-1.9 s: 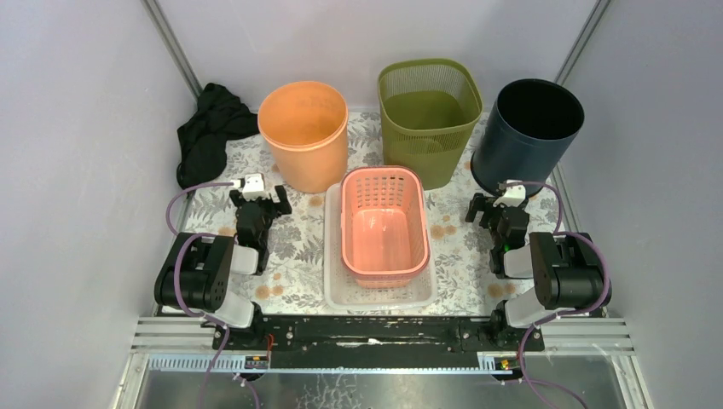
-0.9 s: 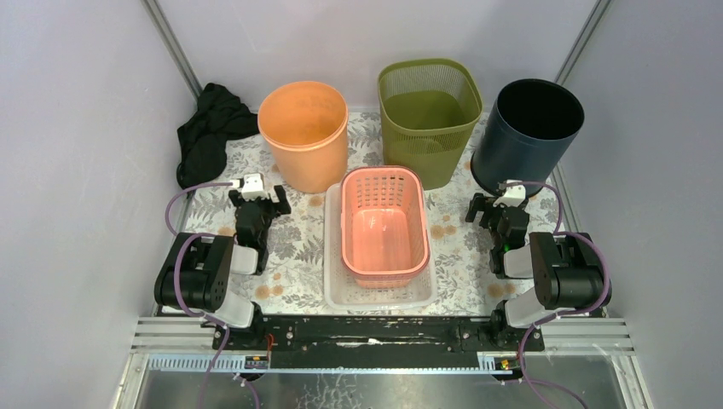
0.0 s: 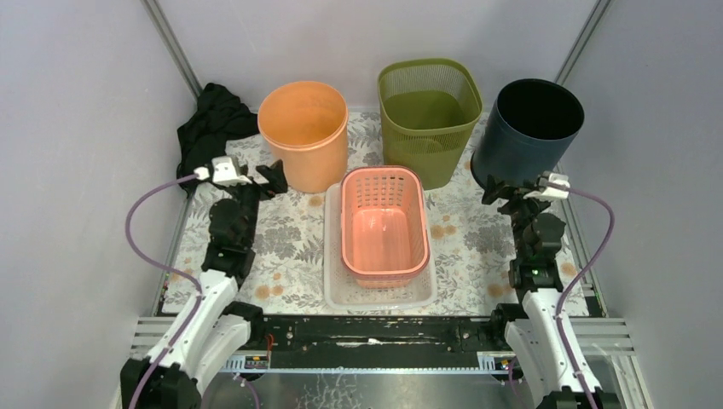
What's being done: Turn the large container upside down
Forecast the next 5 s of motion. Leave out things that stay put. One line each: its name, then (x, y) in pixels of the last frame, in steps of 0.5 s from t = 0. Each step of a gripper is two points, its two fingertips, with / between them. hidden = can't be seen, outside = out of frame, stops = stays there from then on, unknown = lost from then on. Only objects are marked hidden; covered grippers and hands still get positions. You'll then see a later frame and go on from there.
pink perforated basket: (384, 227) (384, 227) (384, 227) (384, 227) (384, 227) (386, 226) (394, 212) (403, 203) (407, 201) (386, 186) (347, 180)
robot's left gripper: (250, 163)/(282, 159) (254, 136)/(283, 131) (290, 198)/(312, 189) (325, 227)/(355, 225) (334, 241)/(368, 243) (350, 235)/(351, 235) (353, 220)/(356, 220) (365, 217)/(368, 217) (376, 211)/(379, 211) (351, 195)/(354, 195) (299, 196)/(302, 196)
robot's right gripper: (492, 174)/(525, 180) (491, 146)/(519, 158) (450, 224)/(473, 237) (450, 219)/(469, 230) (459, 210)/(471, 217) (459, 215)/(471, 221) (460, 205)/(475, 212) (452, 188)/(470, 197) (445, 191)/(465, 198) (442, 192)/(469, 199) (440, 198)/(465, 205)

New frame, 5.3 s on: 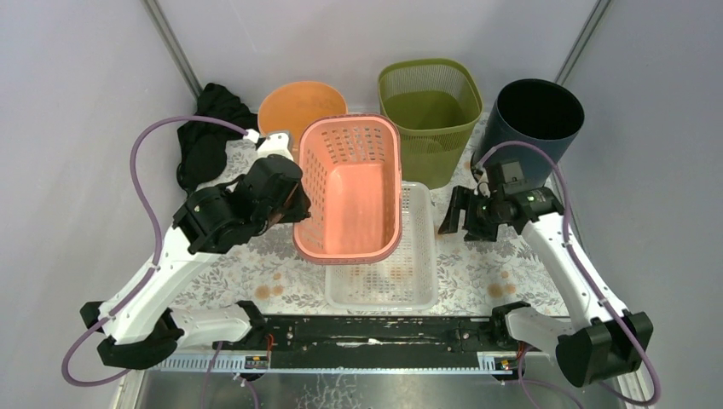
pink perforated basket: (348, 190) (341, 187) (333, 178) (326, 172) (331, 171) (343, 175) (363, 200) (376, 228) (381, 233) stops
white perforated tray basket: (382, 246) (378, 247) (343, 247) (292, 235) (255, 217) (256, 218) stops
orange bucket: (304, 136) (304, 136) (303, 135) (302, 128) (302, 118) stops
robot's left gripper: (306, 202)/(309, 202) (299, 201)/(302, 201) (291, 193)/(294, 193) (281, 191)/(284, 191) (285, 189)/(288, 189) (293, 189)/(296, 189) (327, 209)/(330, 209) (339, 240)/(342, 240) (344, 238)/(357, 237) (334, 211)/(370, 209) (360, 211)/(395, 213)
robot's right gripper: (440, 231)/(465, 238) (420, 240)/(435, 243) (379, 245)/(384, 246) (327, 226)/(331, 227) (288, 216)/(302, 220) (320, 227)/(349, 232) (408, 237)/(437, 246) (423, 243)/(451, 253) (425, 254)/(453, 261) (422, 250)/(451, 256) (432, 254)/(464, 259)

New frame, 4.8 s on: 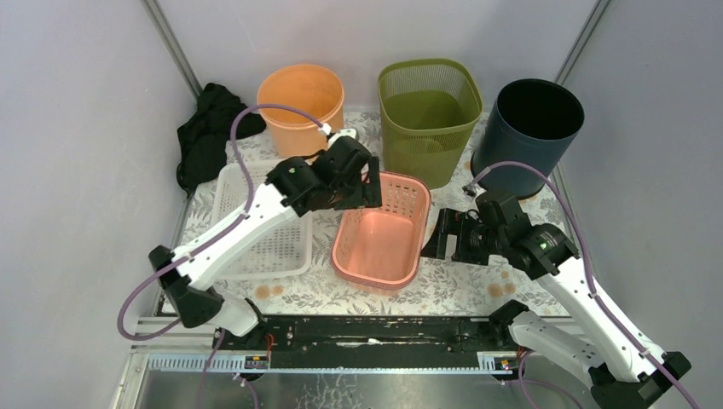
pink perforated basket: (382, 232) (382, 232) (382, 232) (380, 232) (380, 232) (380, 232) (378, 232) (380, 230) (390, 226) (435, 231) (455, 229)
robot's left gripper: (343, 203)/(380, 202) (368, 210)/(403, 215) (395, 221)/(430, 229) (412, 233)/(445, 244) (409, 238)/(441, 249) (403, 237)/(433, 247) (395, 230)/(425, 242) (409, 246)/(411, 247) (432, 239)/(435, 240) (473, 229)/(476, 229) (481, 230)/(484, 229)
robot's right gripper: (423, 252)/(452, 257) (437, 251)/(468, 258) (443, 256)/(474, 263) (451, 254)/(482, 259) (453, 255)/(482, 257) (459, 256)/(488, 256) (459, 260)/(487, 260) (457, 261)/(486, 261) (467, 257)/(495, 255) (473, 255)/(503, 252) (474, 255)/(505, 252)

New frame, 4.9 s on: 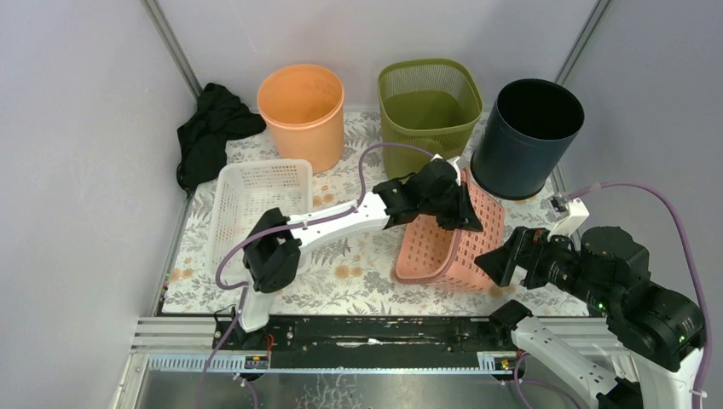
pink perforated basket: (452, 229) (469, 229) (491, 227) (515, 224) (520, 223) (512, 225) (505, 227) (505, 231) (506, 235) stops
robot's left gripper: (480, 230)/(483, 230) (489, 224)/(491, 223) (502, 211)/(503, 210) (522, 206)/(522, 205) (521, 203)/(520, 202) (495, 212)/(493, 209) (480, 226)/(482, 218) (465, 237)/(477, 224) (446, 249)/(467, 237) (431, 250)/(455, 241) (440, 243)/(465, 236)
robot's right gripper: (475, 255)/(506, 253) (474, 254)/(504, 252) (477, 252)/(508, 249) (482, 248)/(514, 243) (474, 254)/(505, 249) (468, 259)/(499, 255) (464, 260)/(494, 257) (459, 262)/(488, 260) (455, 265)/(484, 263) (451, 264)/(479, 261) (447, 262)/(474, 255)

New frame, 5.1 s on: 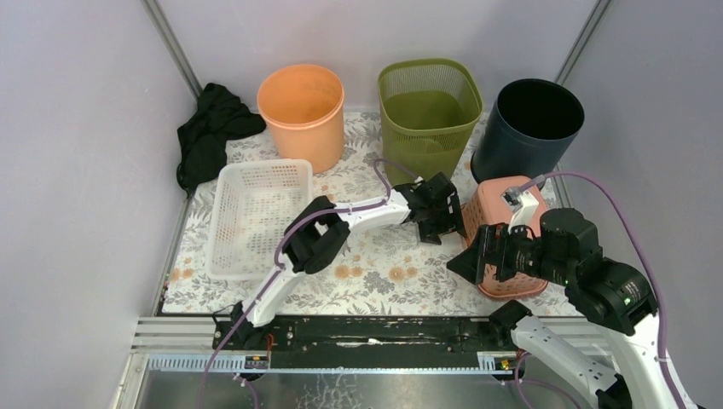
pink perforated basket: (509, 236) (523, 238) stops
robot's left gripper: (441, 243)/(466, 236) (458, 243)/(482, 235) (460, 244)/(484, 236) (444, 246)/(470, 241) (413, 216)/(445, 214) (330, 205)/(364, 195) (302, 201)/(336, 194) (284, 204)/(318, 198) (289, 211)/(322, 209) (295, 219)/(318, 219) (307, 220)/(311, 220)
robot's right gripper: (447, 261)/(473, 254) (441, 267)/(465, 258) (441, 267)/(465, 258) (442, 262)/(466, 255) (441, 255)/(466, 254) (438, 261)/(464, 264) (431, 256)/(458, 258) (429, 257)/(455, 260) (429, 259)/(456, 261) stops

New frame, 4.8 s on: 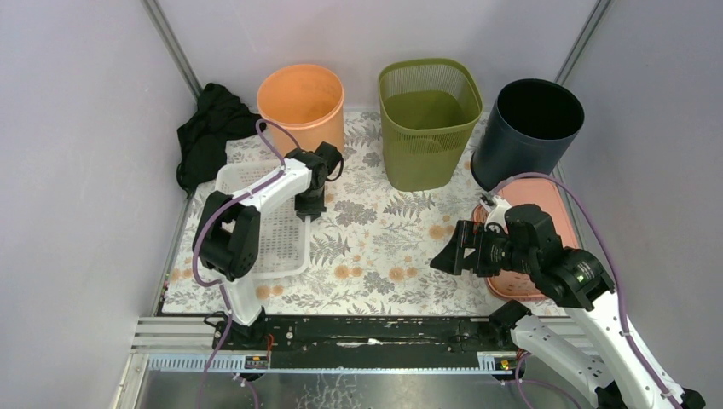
white perforated tray basket: (261, 219) (283, 221) (305, 223) (350, 228) (374, 225) (396, 222) (425, 229) (456, 224) (473, 220) (480, 220) (467, 230)
robot's left gripper: (306, 220)/(310, 220) (317, 218)/(321, 219) (356, 217)/(361, 217) (377, 215)/(382, 214) (395, 212)/(399, 210) (407, 211)/(411, 210) (434, 221)/(438, 219) (463, 214)/(466, 212) (480, 207)/(482, 205) (486, 203)/(487, 201) (462, 219)/(463, 217)
robot's right gripper: (431, 261)/(457, 263) (432, 265)/(458, 267) (435, 261)/(460, 261) (439, 264)/(464, 262) (441, 266)/(465, 264) (444, 269)/(469, 266) (448, 266)/(473, 262) (456, 252)/(484, 243) (458, 253)/(483, 241) (460, 256)/(484, 242) (455, 258)/(479, 245)

